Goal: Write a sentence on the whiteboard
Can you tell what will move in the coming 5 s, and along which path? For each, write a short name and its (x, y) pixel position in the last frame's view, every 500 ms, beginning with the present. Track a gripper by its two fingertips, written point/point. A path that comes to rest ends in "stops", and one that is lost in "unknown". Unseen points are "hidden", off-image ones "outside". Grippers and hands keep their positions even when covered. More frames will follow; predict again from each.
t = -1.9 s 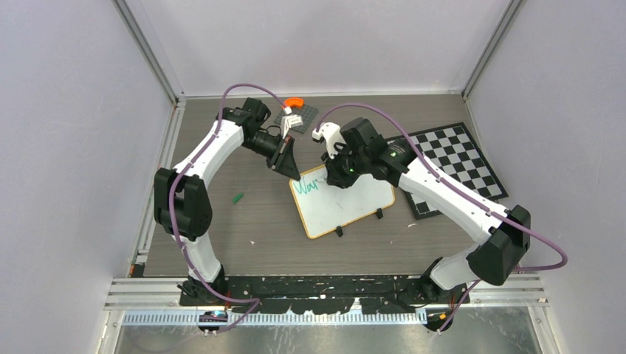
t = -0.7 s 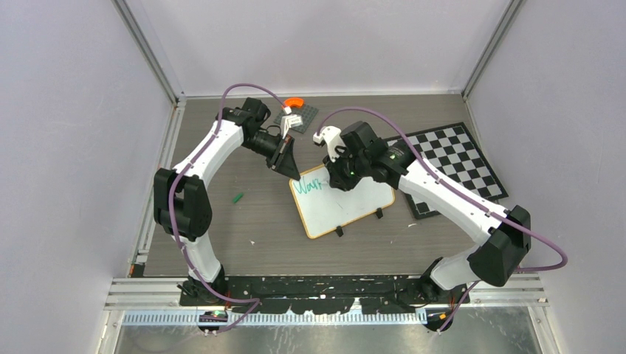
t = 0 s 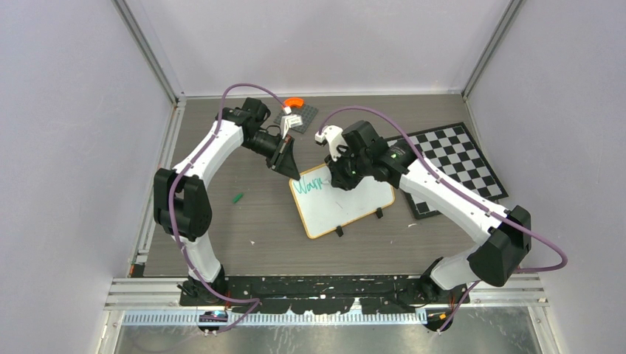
green whiteboard marker: (333, 183) (333, 181) (334, 183) (335, 182) (337, 176) (337, 172) (338, 173) (339, 177) (341, 172) (343, 175) (345, 180)
robot's right gripper: (335, 183)/(337, 180) (334, 179)/(336, 177) (337, 182)/(339, 179) (337, 181)/(339, 179) (338, 176)/(340, 174) (342, 175)/(344, 173) (338, 169)/(340, 167) (341, 182)/(343, 180) (342, 171)/(344, 169) (344, 172)/(346, 170) (346, 181)/(348, 179)

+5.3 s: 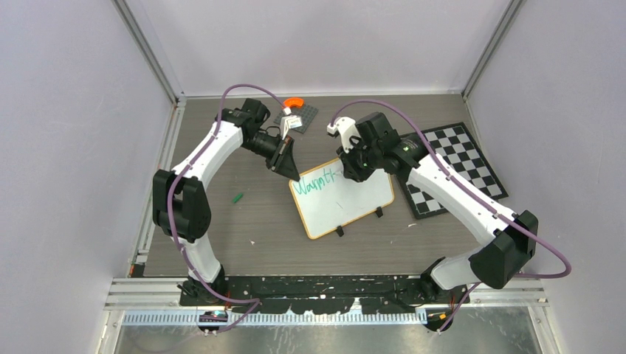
green whiteboard marker: (345, 175) (347, 181) (350, 181) (356, 175) (354, 175) (355, 177) (353, 167) (354, 168) (357, 170) (356, 173) (357, 180)
robot's right gripper: (347, 174)/(349, 172) (350, 179)/(352, 176) (353, 180)/(355, 178) (357, 175)/(359, 173) (356, 173)/(358, 171) (357, 180)/(360, 178) (355, 167)/(357, 165) (355, 168)/(358, 166) (359, 170)/(361, 168) (358, 175)/(360, 173) (360, 179)/(362, 177)

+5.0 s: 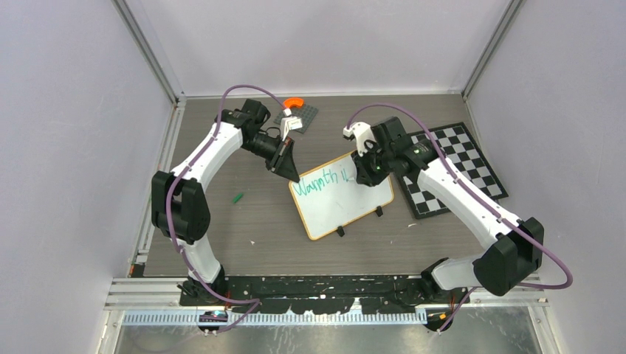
green whiteboard marker: (357, 180) (360, 170) (363, 176) (371, 168) (370, 168) (369, 170) (372, 167) (372, 165) (372, 170) (361, 178) (339, 207)
robot's right gripper: (360, 180)/(362, 178) (362, 168)/(364, 166) (365, 176)/(367, 174) (373, 167)/(375, 165) (371, 166)/(373, 165) (369, 174)/(372, 172) (373, 164)/(375, 163) (374, 169)/(376, 168) (372, 168)/(374, 166) (358, 183)/(359, 181) (339, 207)/(340, 205)

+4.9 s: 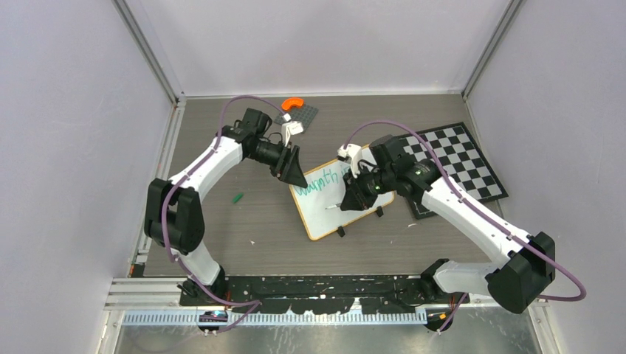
green whiteboard marker: (340, 206) (333, 211) (327, 215) (323, 213) (319, 210) (321, 213) (322, 212) (322, 211) (326, 218) (326, 214) (328, 211)
robot's right gripper: (342, 207)/(343, 205) (336, 210)/(337, 207) (328, 215)/(329, 212) (325, 211)/(326, 208) (320, 210)/(321, 207) (323, 213)/(324, 210) (323, 210)/(325, 207) (323, 209)/(325, 206) (326, 223)/(327, 221) (327, 214)/(328, 211) (328, 213)/(329, 210)

